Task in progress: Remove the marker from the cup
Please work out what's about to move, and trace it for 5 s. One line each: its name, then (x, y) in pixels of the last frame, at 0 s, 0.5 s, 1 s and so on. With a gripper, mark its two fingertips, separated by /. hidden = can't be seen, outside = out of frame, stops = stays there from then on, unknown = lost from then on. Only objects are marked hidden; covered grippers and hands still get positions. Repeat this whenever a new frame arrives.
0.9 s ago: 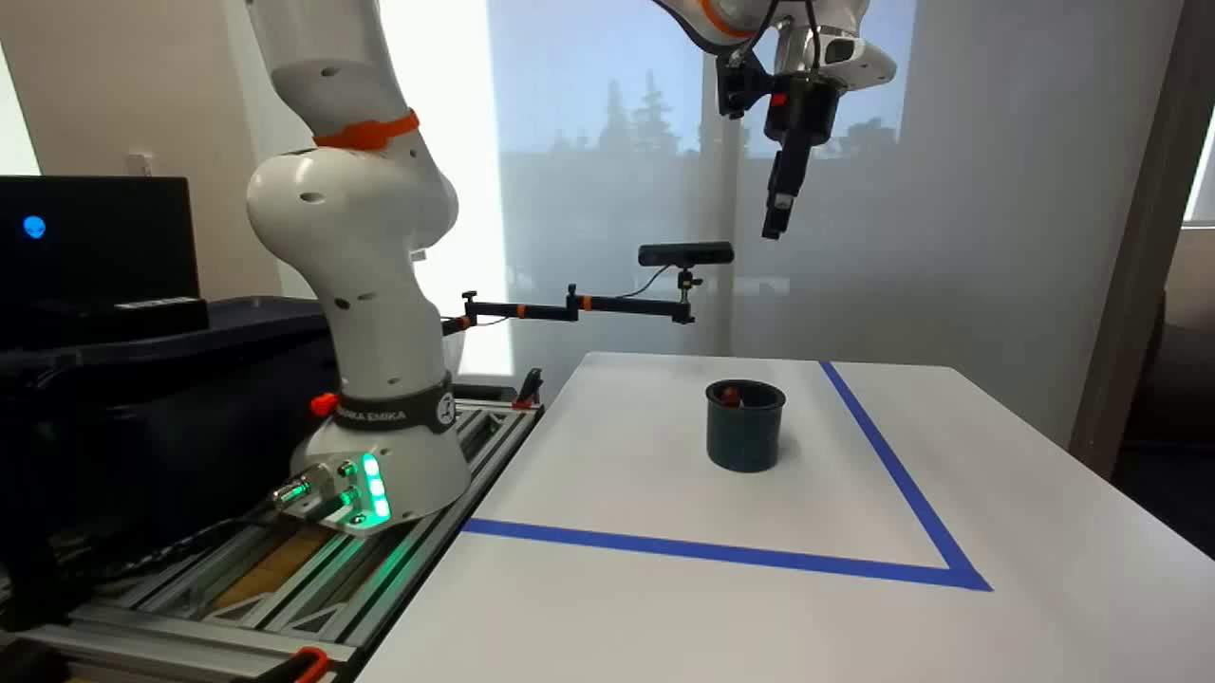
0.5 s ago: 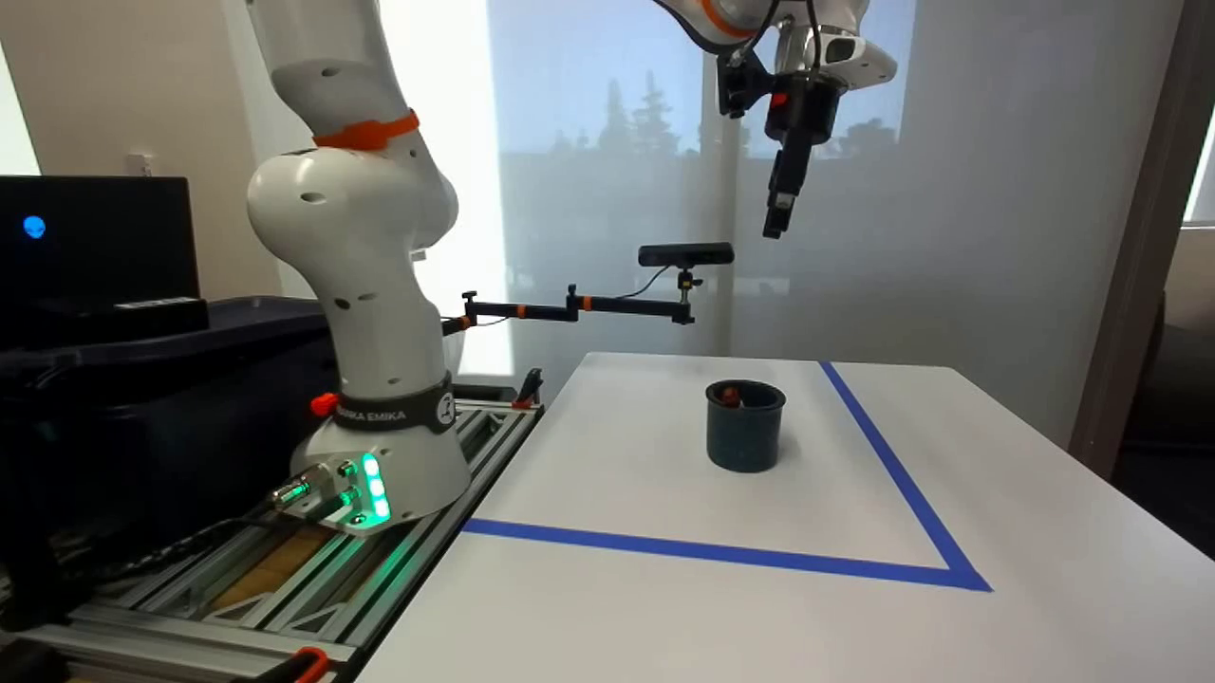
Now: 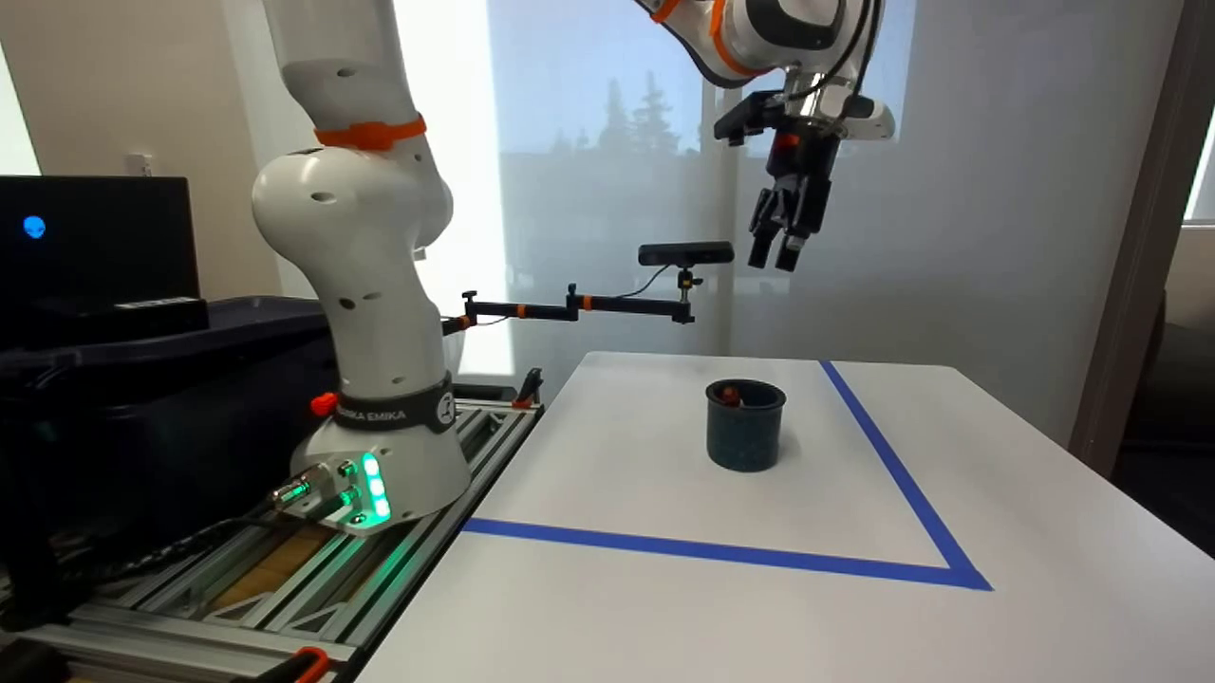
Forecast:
red Expo marker: (742, 419) (742, 419) (742, 419) (742, 419) (742, 419) (742, 419) (741, 419) (741, 419) (736, 394) (748, 378) (788, 406)
gripper: (786, 270)/(758, 268) (791, 333)/(746, 320) (784, 352)/(731, 336) (782, 357)/(728, 342) (778, 375)/(725, 357) (767, 397)/(720, 380) (744, 407)/(730, 401) (744, 409)/(733, 404) (745, 396)/(733, 392) (735, 357)/(722, 352) (788, 401)/(775, 396)

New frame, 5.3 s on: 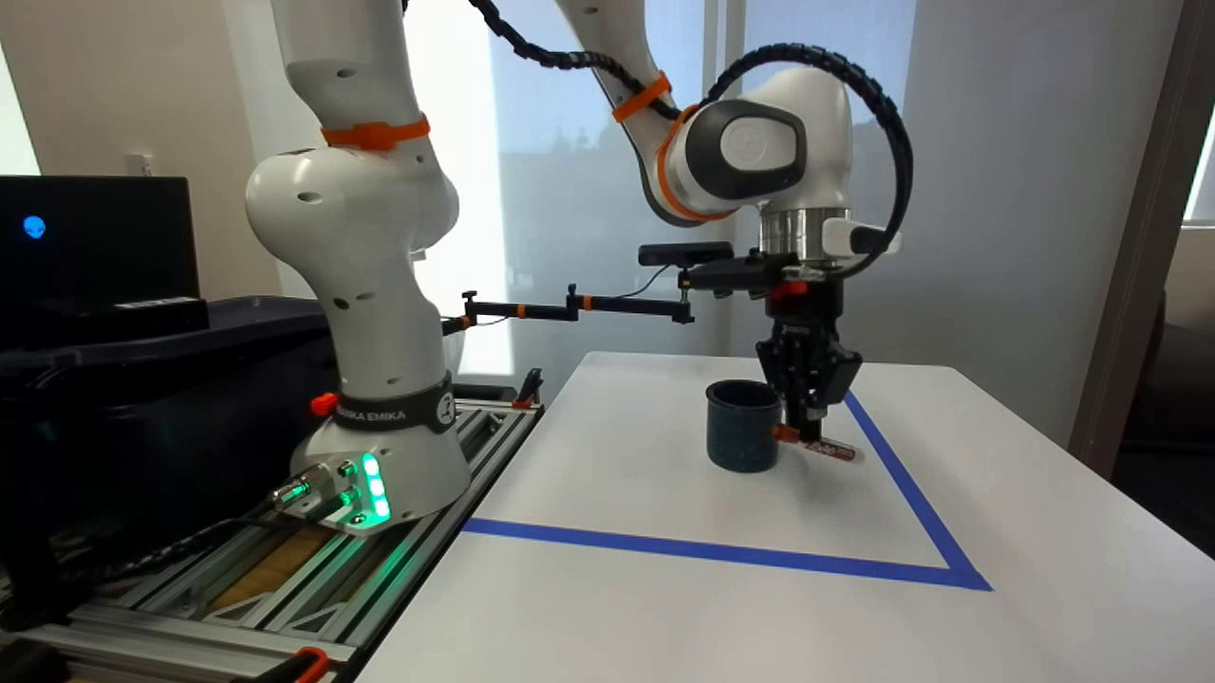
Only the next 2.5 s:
red Expo marker: (816, 444) (816, 503) (800, 500) stops
gripper: (809, 440)/(797, 435) (806, 505)/(796, 499) (793, 495)/(772, 482) (782, 405)/(737, 377) (737, 353)/(725, 327) (768, 359)/(766, 343)

